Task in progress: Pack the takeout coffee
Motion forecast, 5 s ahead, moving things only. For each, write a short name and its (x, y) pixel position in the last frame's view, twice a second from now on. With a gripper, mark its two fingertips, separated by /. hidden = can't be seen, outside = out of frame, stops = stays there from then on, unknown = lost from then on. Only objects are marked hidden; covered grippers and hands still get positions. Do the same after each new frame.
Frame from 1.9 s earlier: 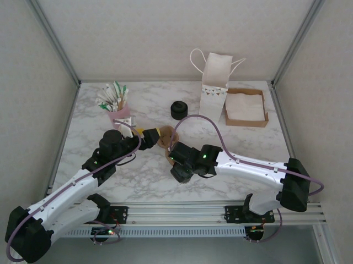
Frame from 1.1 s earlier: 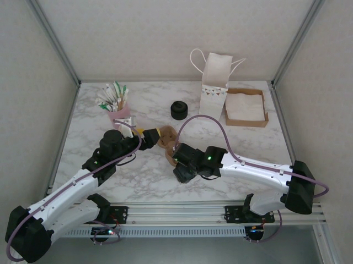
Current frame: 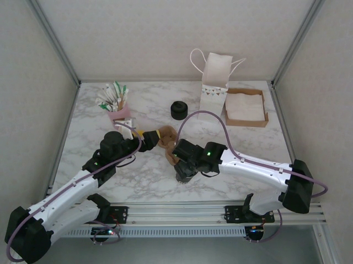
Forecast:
robot's left gripper: (143, 131)/(157, 131) (144, 137)/(156, 137) (153, 166)/(160, 165) (160, 177)/(166, 177) (160, 176)/(167, 176) (155, 174)/(162, 174) (152, 173)/(160, 172) (150, 169)/(159, 168) (151, 159)/(161, 159) (157, 160)/(168, 160) (161, 160)/(171, 161)
robot's right gripper: (181, 169)/(195, 160) (177, 171)/(191, 163) (176, 171)/(189, 163) (174, 172)/(188, 164) (173, 173)/(187, 166) (171, 175)/(185, 167) (170, 176)/(186, 167) (168, 177)/(186, 165) (180, 179)/(198, 169) (190, 180)/(200, 178) (188, 175)/(194, 176)

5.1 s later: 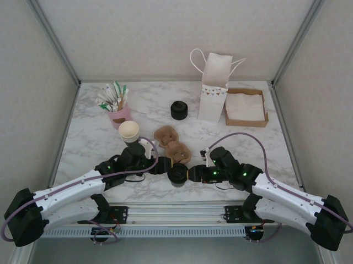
robot's left gripper: (161, 160)/(171, 161) (162, 162)/(172, 163) (161, 167)/(170, 168) (159, 164)/(168, 165) (156, 165)/(163, 165) (159, 168)/(165, 168) stops
robot's right gripper: (187, 175)/(194, 176) (186, 175)/(192, 175) (184, 173)/(189, 174) (184, 170)/(190, 170) (186, 169)/(194, 168) (188, 174)/(193, 174) (185, 173)/(189, 174) (184, 172)/(188, 173) (186, 173)/(192, 173) (184, 169)/(190, 169) (184, 169)/(190, 169)

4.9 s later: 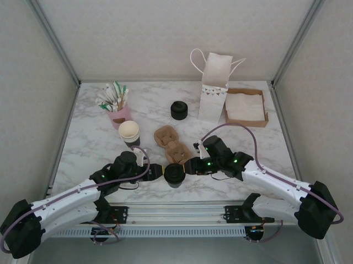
white paper bag: (215, 88) (215, 88) (215, 88) (215, 88) (215, 88) (215, 88) (215, 88) (215, 88) (215, 88) (214, 89) (213, 95)
robot's left gripper: (158, 170)/(163, 169) (158, 170)/(164, 169) (154, 160)/(163, 159) (141, 134)/(157, 134) (147, 126)/(165, 126) (146, 104)/(166, 103) (145, 102)/(164, 101) (147, 103)/(165, 102) (147, 106)/(165, 104) (148, 107)/(165, 106) (148, 110)/(165, 108)
robot's right gripper: (184, 169)/(189, 169) (184, 171)/(190, 171) (190, 166)/(197, 165) (201, 153)/(219, 150) (195, 134)/(217, 132) (193, 88)/(216, 89) (198, 82)/(214, 80) (197, 82)/(206, 80) (198, 82)/(205, 80) (200, 82)/(203, 81) (202, 87)/(202, 87)

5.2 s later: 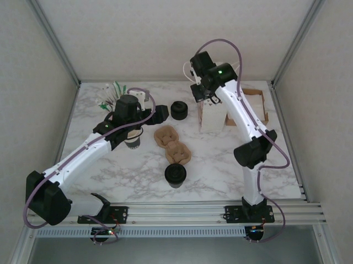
white paper bag: (213, 98) (217, 115) (218, 118) stops
robot's left gripper: (149, 110)/(166, 109) (152, 110)/(168, 108) (153, 112)/(169, 110) (146, 110)/(163, 109) (136, 125)/(151, 121) (135, 155)/(149, 148) (138, 158)/(146, 152) (144, 157)/(149, 154) (146, 155)/(151, 151) (148, 152)/(152, 150) (149, 153)/(152, 150)
robot's right gripper: (203, 94)/(203, 94) (212, 116)/(216, 114) (208, 119)/(213, 117) (204, 117)/(221, 112) (176, 127)/(196, 117) (164, 136)/(183, 127) (161, 145)/(174, 138) (169, 142)/(178, 138) (169, 145)/(177, 141) stops

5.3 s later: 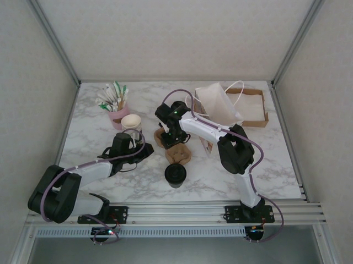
stack of paper cups: (132, 129) (132, 128) (132, 128) (133, 127) (134, 126) (140, 122) stops
robot's left gripper: (149, 152)/(153, 149) (151, 149)/(155, 147) (151, 150)/(155, 147) (152, 149)/(155, 147) (153, 150)/(156, 147) (153, 150)/(156, 146) (150, 151)/(155, 147) (153, 149)/(157, 145) (155, 148)/(159, 144) stops

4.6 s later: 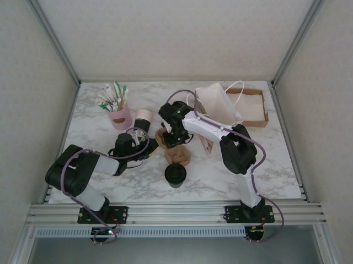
brown pulp cup carrier: (173, 146) (173, 145) (172, 142) (172, 139) (172, 129) (173, 119) (185, 107) (203, 95) (218, 86) (219, 90) (220, 95)
robot's left gripper: (156, 148)/(159, 144) (156, 148)/(159, 144) (156, 149)/(159, 145) (155, 145)/(159, 140) (147, 135)/(156, 128) (139, 124)/(150, 118) (138, 112)/(150, 108) (154, 105)/(167, 102) (176, 102)/(186, 101) (184, 105)/(189, 104) (187, 105)/(190, 105)
robot's right gripper: (170, 147)/(175, 145) (171, 147)/(175, 145) (168, 144)/(173, 143) (169, 141)/(173, 140) (168, 129)/(173, 128) (170, 121)/(175, 119) (178, 110)/(184, 108) (200, 94)/(207, 92) (213, 87)/(221, 85) (215, 92)/(222, 90) (216, 97)/(223, 96)

